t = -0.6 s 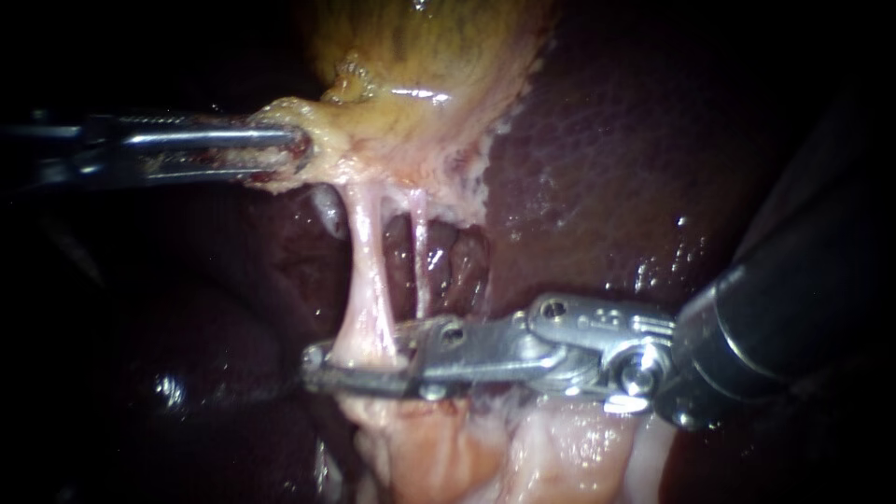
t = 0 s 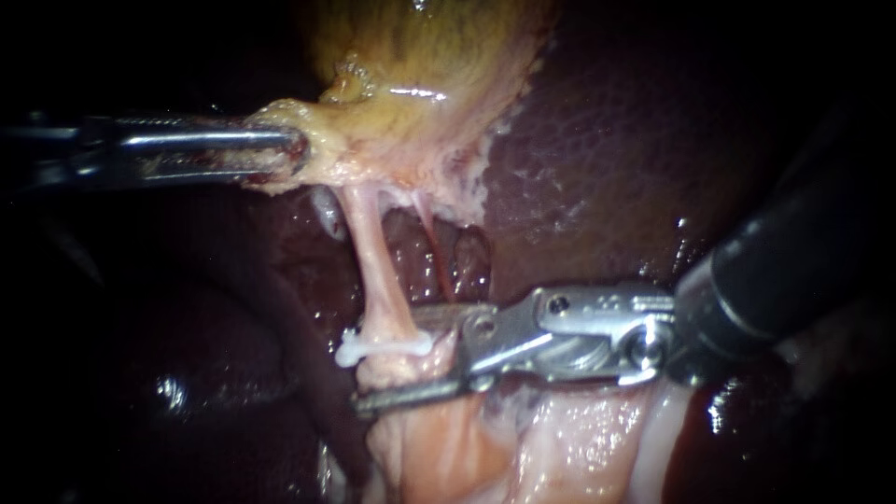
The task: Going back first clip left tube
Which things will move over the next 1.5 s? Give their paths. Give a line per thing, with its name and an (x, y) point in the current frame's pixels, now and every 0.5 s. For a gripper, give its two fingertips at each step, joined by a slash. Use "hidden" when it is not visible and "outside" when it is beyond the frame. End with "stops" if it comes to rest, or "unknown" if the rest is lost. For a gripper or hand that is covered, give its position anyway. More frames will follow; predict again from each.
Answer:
yellow-green gallbladder: (412, 95) (412, 95) (417, 98) (433, 95)
thick pale pink duct: (381, 274) (381, 274) (384, 276) (409, 286)
thin pink artery: (440, 266) (435, 270) (437, 274) (456, 284)
left gripper: (307, 143)/(301, 160) (307, 144)/(301, 161) (321, 144)/(314, 162) (382, 160)/(375, 176)
right gripper: (361, 323)/(357, 407) (468, 260)/(473, 353) (528, 245)/(532, 337) (532, 245)/(536, 339)

